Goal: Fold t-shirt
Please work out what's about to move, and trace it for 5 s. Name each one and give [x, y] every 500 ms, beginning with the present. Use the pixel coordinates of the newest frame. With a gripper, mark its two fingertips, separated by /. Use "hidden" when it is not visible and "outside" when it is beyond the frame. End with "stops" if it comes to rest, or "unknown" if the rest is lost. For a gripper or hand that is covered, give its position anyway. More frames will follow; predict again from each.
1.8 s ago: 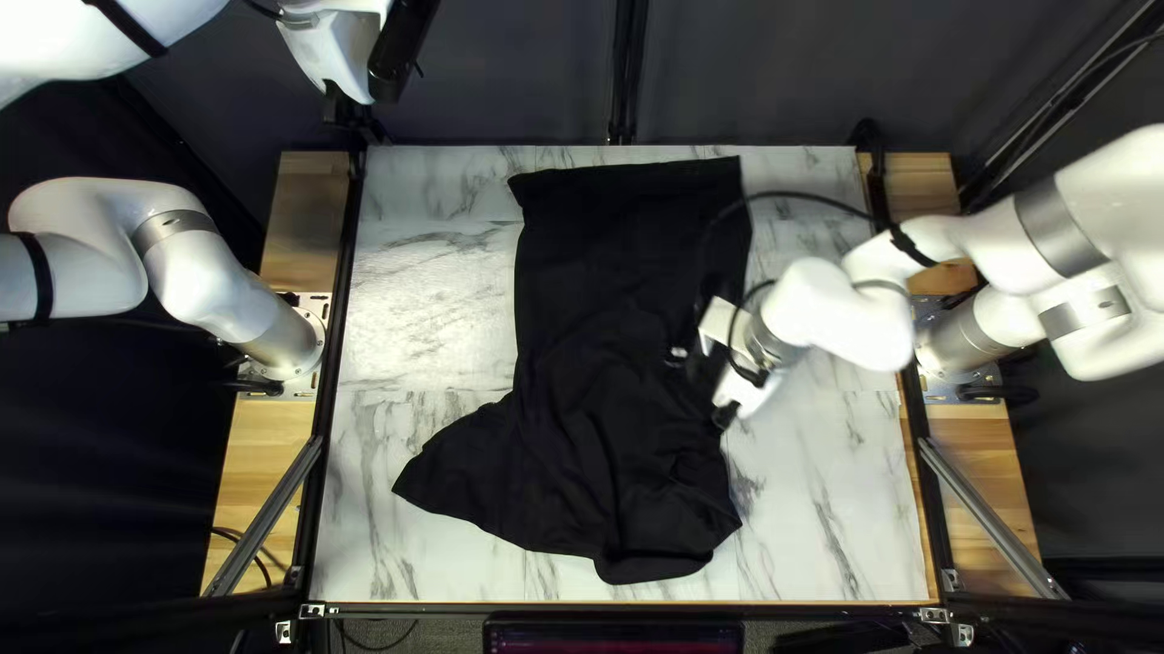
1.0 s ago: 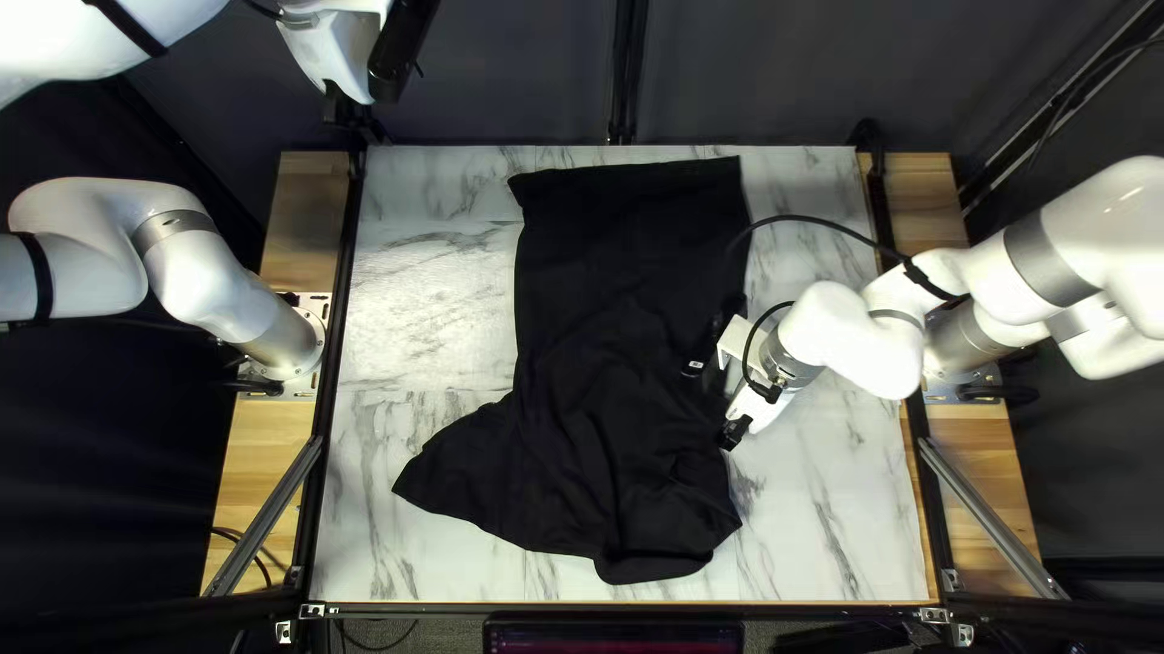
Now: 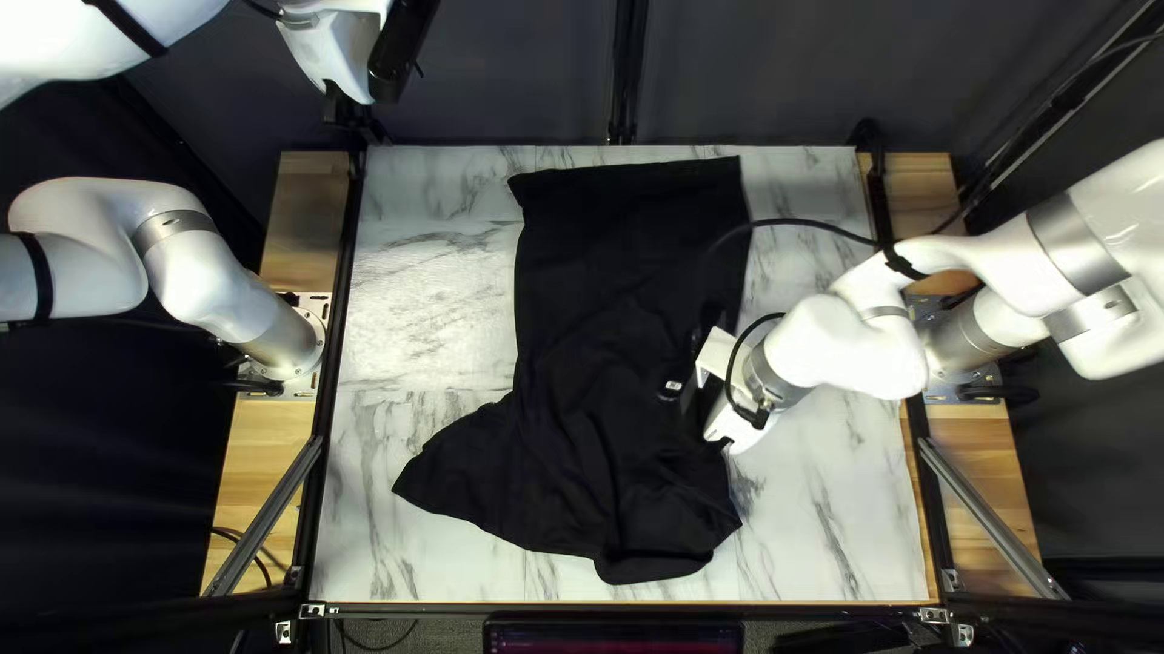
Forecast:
right gripper: [702, 423]/[706, 416] [648, 448]/[651, 440] [602, 464]/[606, 457] [595, 491]/[599, 484] [591, 509]/[593, 502] [593, 530]/[593, 516] [593, 547]/[593, 499] [663, 556]/[660, 498] [714, 559]/[707, 496] stops

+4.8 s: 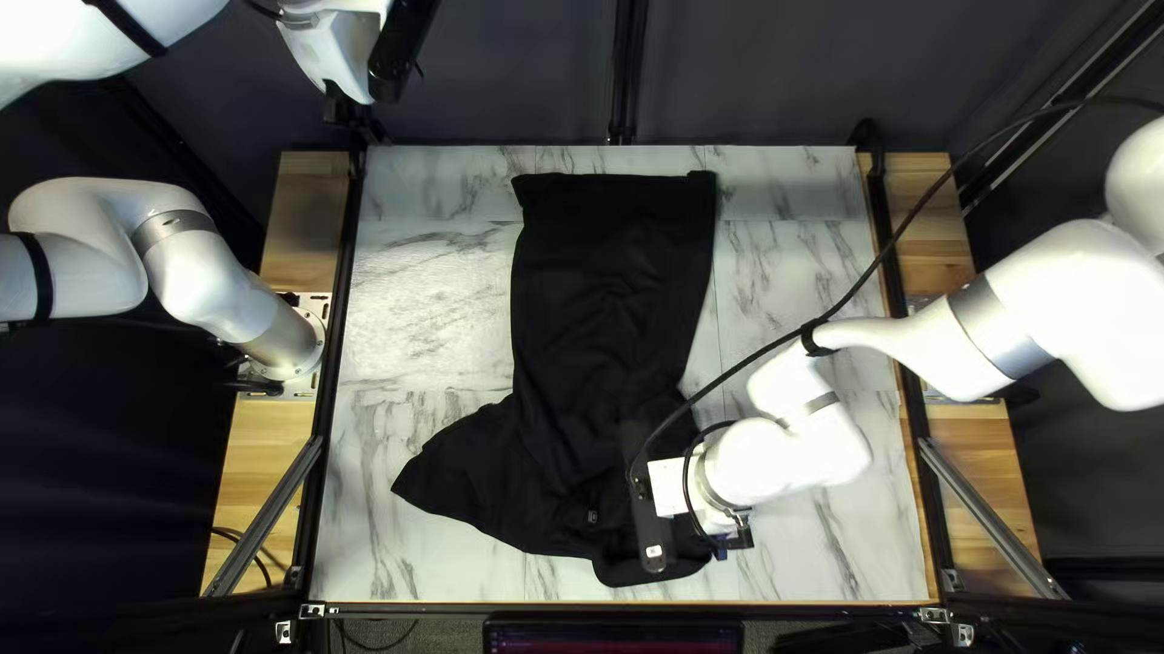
right gripper: [713, 554]/[706, 494] [717, 553]/[709, 493] [721, 552]/[713, 492] [725, 551]/[716, 491] [719, 428]/[705, 370] [698, 326]/[705, 270] [649, 319]/[676, 267] [625, 302]/[668, 261] [637, 257]/[694, 234] [646, 230]/[706, 216] [650, 212]/[713, 209]

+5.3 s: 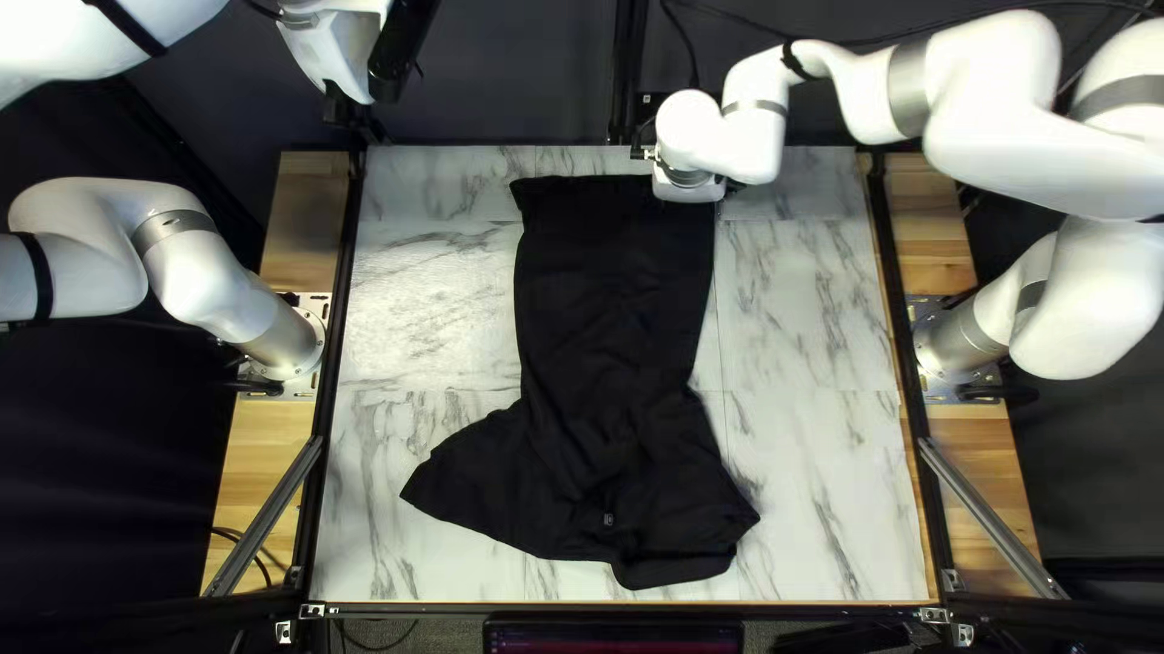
right gripper: [653, 198]/[715, 200] [664, 197]/[726, 207] [674, 197]/[722, 205] [690, 197]/[703, 198] [682, 190]/[703, 193] [665, 185]/[720, 193] [664, 184]/[722, 193] [671, 186]/[712, 193] [683, 188]/[701, 192] [682, 195]/[707, 200] [669, 205]/[725, 216]

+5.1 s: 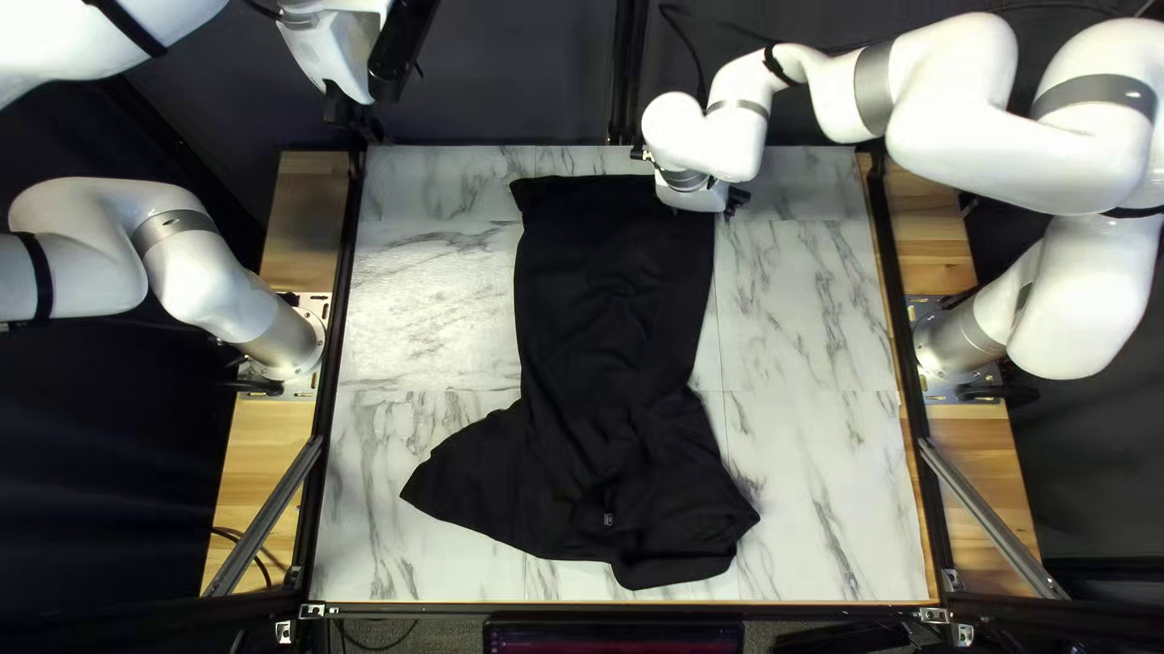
right gripper: [667, 207]/[727, 218] [673, 208]/[720, 216] [684, 209]/[693, 211] [682, 195]/[693, 197] [676, 190]/[703, 194] [669, 187]/[716, 193] [664, 185]/[726, 193] [676, 187]/[714, 192] [690, 189]/[698, 191] [679, 184]/[710, 188] [667, 176]/[728, 183]

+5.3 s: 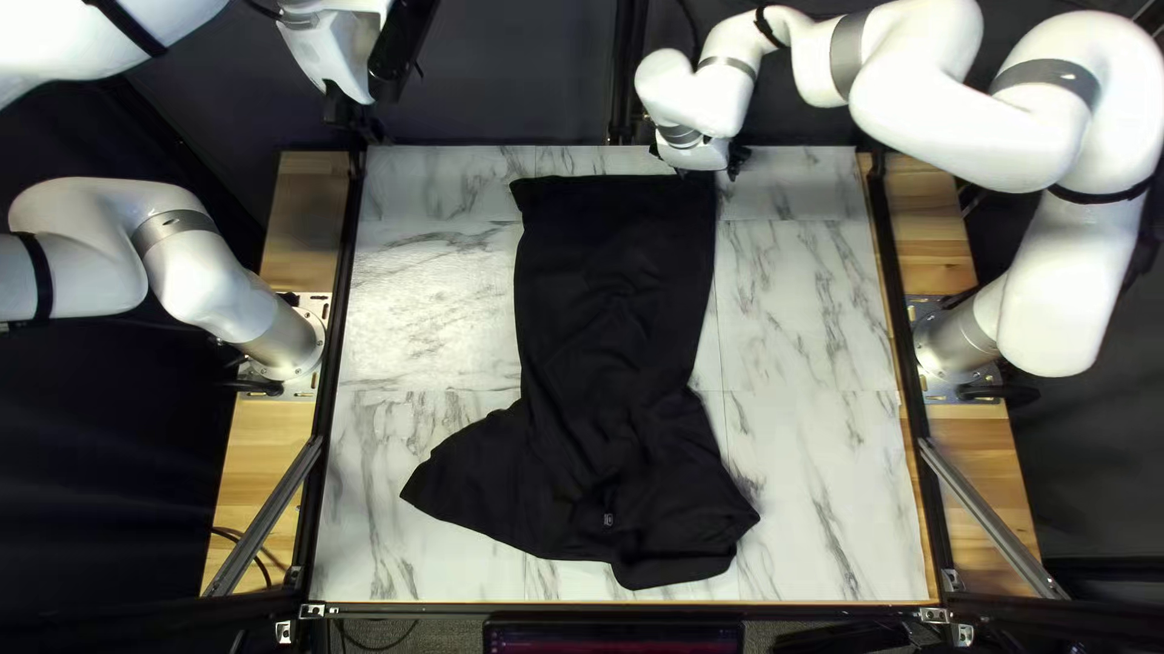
right gripper: [671, 173]/[731, 180] [691, 178]/[701, 180] [675, 177]/[711, 182] [661, 177]/[718, 185] [660, 175]/[718, 184] [663, 171]/[718, 180] [670, 169]/[713, 177] [683, 170]/[701, 174] [674, 169]/[707, 175] stops

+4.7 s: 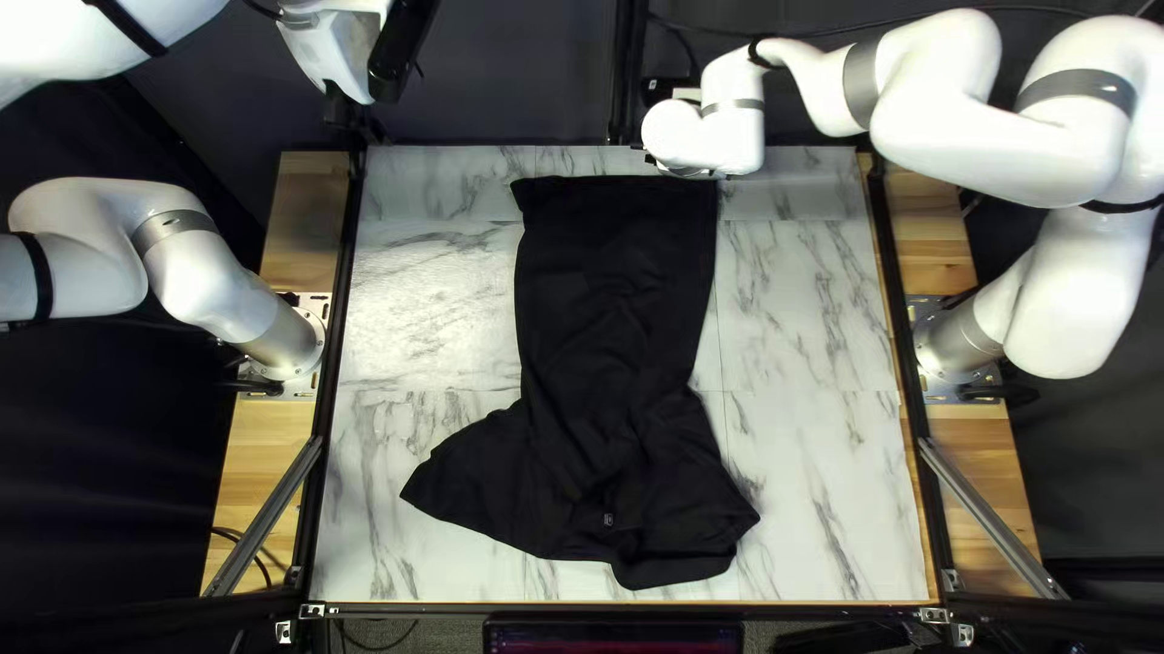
right gripper: [664, 167]/[718, 176] [673, 168]/[712, 175] [682, 170]/[705, 174] [691, 171]/[699, 173] [696, 167]/[703, 169] [695, 162]/[702, 164] [676, 150]/[684, 152] [662, 156]/[670, 156] [651, 162]/[658, 162] stops

